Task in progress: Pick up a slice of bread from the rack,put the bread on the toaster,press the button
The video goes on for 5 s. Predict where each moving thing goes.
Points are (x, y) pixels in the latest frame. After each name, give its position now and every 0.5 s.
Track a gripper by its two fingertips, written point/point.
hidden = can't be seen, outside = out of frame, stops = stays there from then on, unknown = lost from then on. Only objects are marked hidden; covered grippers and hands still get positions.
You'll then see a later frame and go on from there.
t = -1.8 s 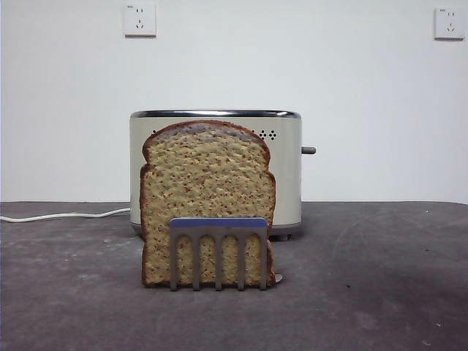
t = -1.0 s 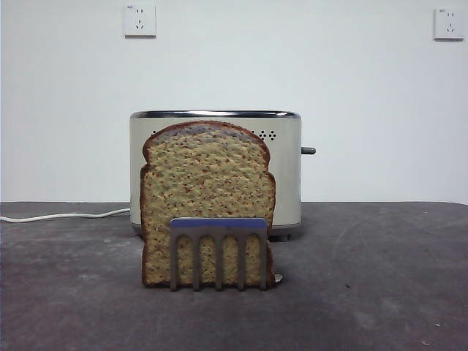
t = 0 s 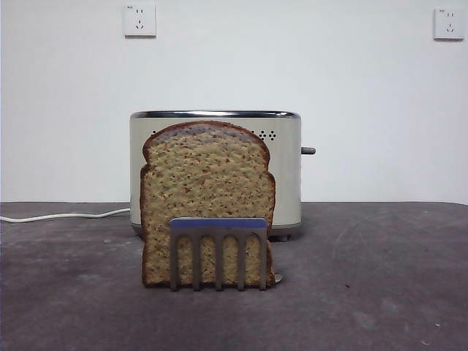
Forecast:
slice of brown bread: (208, 204) (208, 204) (208, 204) (208, 204) (208, 204) (207, 204) (214, 104) (209, 25) (205, 47) (205, 77) (212, 83)
left gripper: outside outside outside outside (203, 121)/(209, 97) (212, 164)/(216, 151) outside outside (208, 43)/(209, 40) (206, 57)/(207, 54) (215, 64)/(215, 61)

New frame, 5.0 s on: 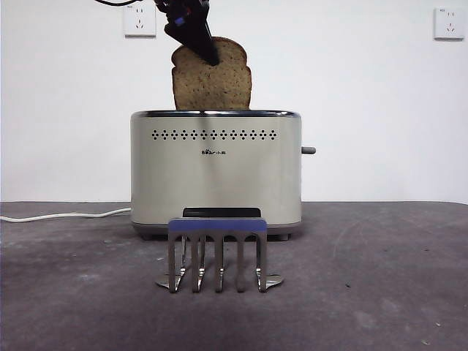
slice of brown bread: (212, 83) (208, 77) (212, 113) (214, 126) (214, 126) (213, 137) (213, 149) (213, 151) (213, 145) (212, 125) (211, 125)
grey toaster lever: (309, 151) (309, 151) (309, 152) (309, 153) (309, 153) (309, 165) (309, 179) (309, 185) (309, 177) (309, 151) (309, 151)
left gripper: (215, 64)/(216, 61) (224, 79)/(219, 63) (215, 27)/(210, 17) outside outside outside outside outside outside outside outside
right gripper: outside outside (364, 40)/(363, 37) (335, 81)/(334, 78) (312, 123)/(312, 120) (309, 152)/(308, 149) (310, 174)/(309, 171) (310, 179)/(309, 176) (312, 172)/(311, 169) (324, 96)/(324, 93) outside

